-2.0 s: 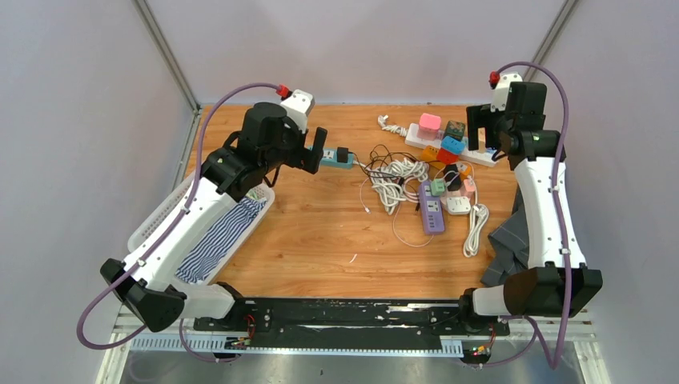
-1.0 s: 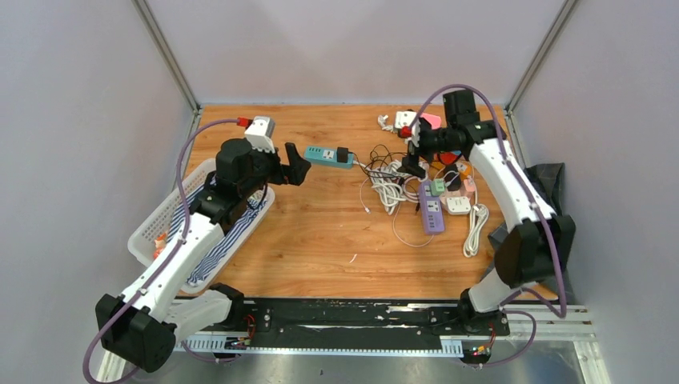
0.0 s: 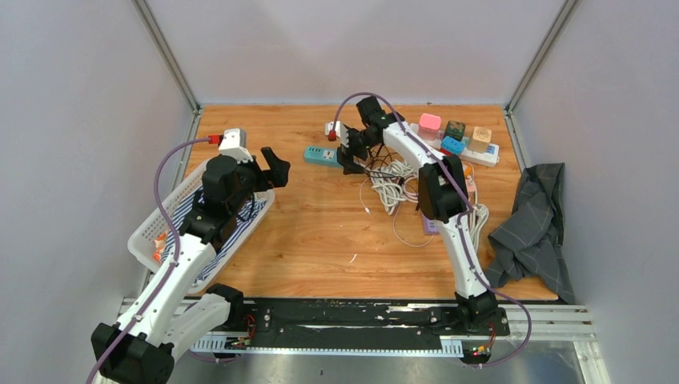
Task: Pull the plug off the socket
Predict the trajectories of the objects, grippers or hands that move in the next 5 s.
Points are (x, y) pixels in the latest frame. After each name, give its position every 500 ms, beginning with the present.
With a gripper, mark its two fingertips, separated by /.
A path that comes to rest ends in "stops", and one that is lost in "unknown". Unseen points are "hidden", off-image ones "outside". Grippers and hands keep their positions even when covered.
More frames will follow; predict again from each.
teal power strip: (329, 157) (327, 159) (325, 161) (318, 136) (337, 178) (365, 244) (353, 260) (352, 263) (358, 271) stops
black plug adapter: (343, 155) (341, 156) (340, 158) (339, 136) (360, 177) (385, 236) (370, 252) (369, 258) (381, 276) stops
robot's left gripper: (258, 166)/(287, 162) (261, 166)/(290, 161) (259, 164)/(288, 159) (249, 166)/(278, 162) (250, 173)/(279, 171) (275, 187)/(298, 183) (283, 199)/(303, 196) (298, 206)/(319, 209) (304, 202)/(327, 213) (312, 248)/(329, 263) (316, 250)/(334, 267)
robot's right gripper: (344, 173)/(344, 150) (342, 167)/(344, 151) (339, 168)/(340, 156) (335, 144)/(336, 129) (359, 190)/(358, 175) (392, 249)/(387, 234) (372, 264)/(364, 247) (384, 226)/(373, 198) (426, 206)/(427, 181) (425, 251)/(435, 227) (430, 238)/(447, 213)

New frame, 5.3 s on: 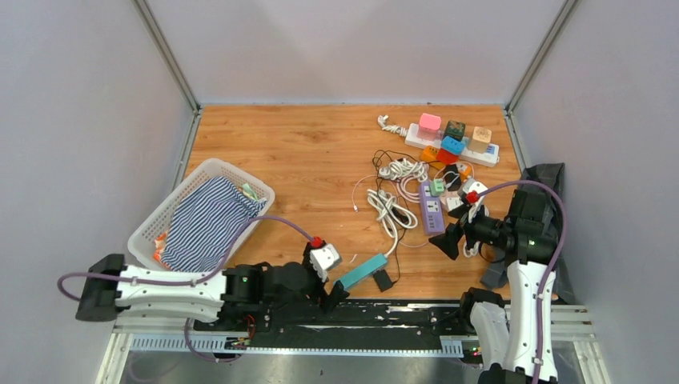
teal power strip: (360, 273) (360, 273) hidden hidden (358, 269) (350, 262) (342, 256) (336, 252) stops
robot's left gripper: (331, 265)/(350, 291) (348, 265)/(366, 288) (357, 275)/(363, 282) (350, 275)/(358, 281) (355, 272)/(362, 277) (347, 260)/(353, 263) (338, 256)/(346, 258) (325, 246)/(344, 251) (325, 232)/(342, 241) (354, 261)/(370, 281) (381, 276)/(393, 308)
robot's right gripper: (430, 238)/(447, 214) (429, 239)/(447, 213) (428, 241)/(446, 213) (423, 247)/(438, 216) (415, 266)/(420, 232) stops

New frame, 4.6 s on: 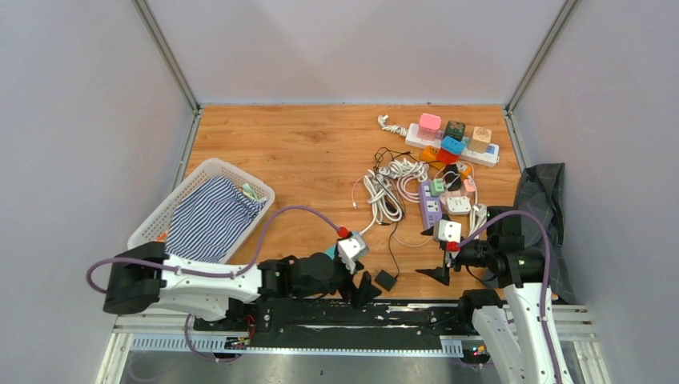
black plug adapter: (386, 280) (386, 280) hidden hidden hidden hidden hidden hidden (376, 255) (367, 203) (361, 158)
robot's left gripper: (365, 267)/(382, 290) (383, 275)/(390, 310) (387, 265)/(384, 301) (392, 265)/(387, 297) (395, 277)/(392, 293) (393, 274)/(391, 292) (390, 275)/(389, 288) (385, 275)/(385, 286) (381, 251)/(384, 262) (366, 197)/(373, 207) (360, 154)/(369, 163)

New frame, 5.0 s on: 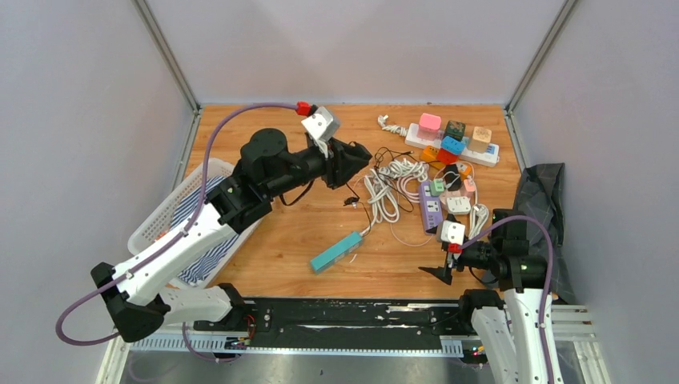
black plug adapter: (361, 155) (353, 119) (345, 93) (332, 68) (316, 60) (302, 58) (287, 56) (285, 76) (283, 93) hidden hidden
robot's left gripper: (359, 150)/(367, 159) (351, 116)/(360, 122) (345, 90)/(355, 94) (334, 64)/(343, 66) (311, 56)/(321, 57) (295, 52)/(305, 52) (284, 54)/(295, 53) (283, 69)/(293, 68) (275, 92)/(286, 91) (272, 121)/(282, 120) (269, 140)/(282, 138)

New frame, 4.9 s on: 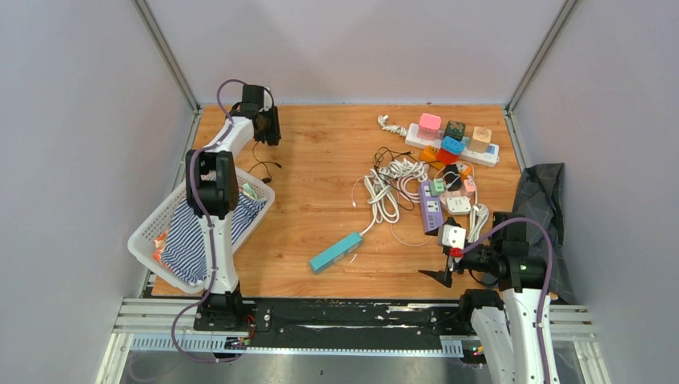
teal power strip: (336, 252) (336, 252) (336, 252) (336, 252) (336, 252) (336, 252) (336, 252) (336, 253) (337, 253) (339, 259) (345, 274)
robot's left gripper: (271, 138)/(280, 136) (255, 120)/(282, 116) (268, 133)/(288, 138) (300, 189)/(316, 198) (309, 213)/(334, 226) (327, 222)/(352, 241) (336, 232)/(360, 252) (341, 229)/(361, 246) (346, 242)/(355, 250) (351, 248)/(357, 254) (360, 264)/(364, 271)

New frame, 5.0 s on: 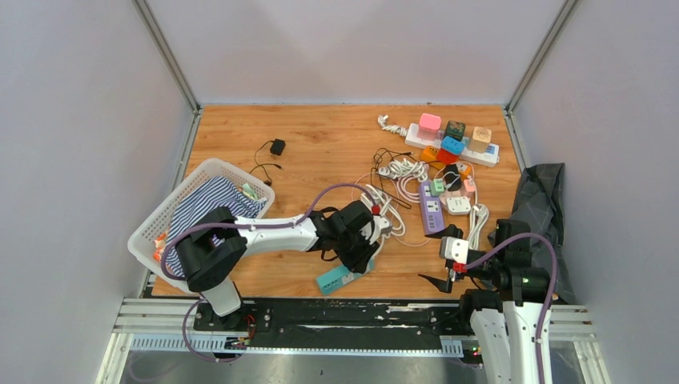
teal power strip: (346, 275) (345, 277) (343, 277) (339, 265) (330, 248) (315, 236) (303, 223) (294, 206) (287, 188) (282, 177) (282, 167)
robot's left gripper: (360, 265)/(365, 272) (358, 276)/(362, 282) (361, 268)/(364, 276) (356, 252)/(359, 261) (345, 233)/(350, 242) (327, 216)/(333, 225) (314, 200)/(322, 208) (293, 180)/(303, 185) (288, 159)/(298, 163) (284, 151)/(294, 154) (284, 144)/(294, 146)

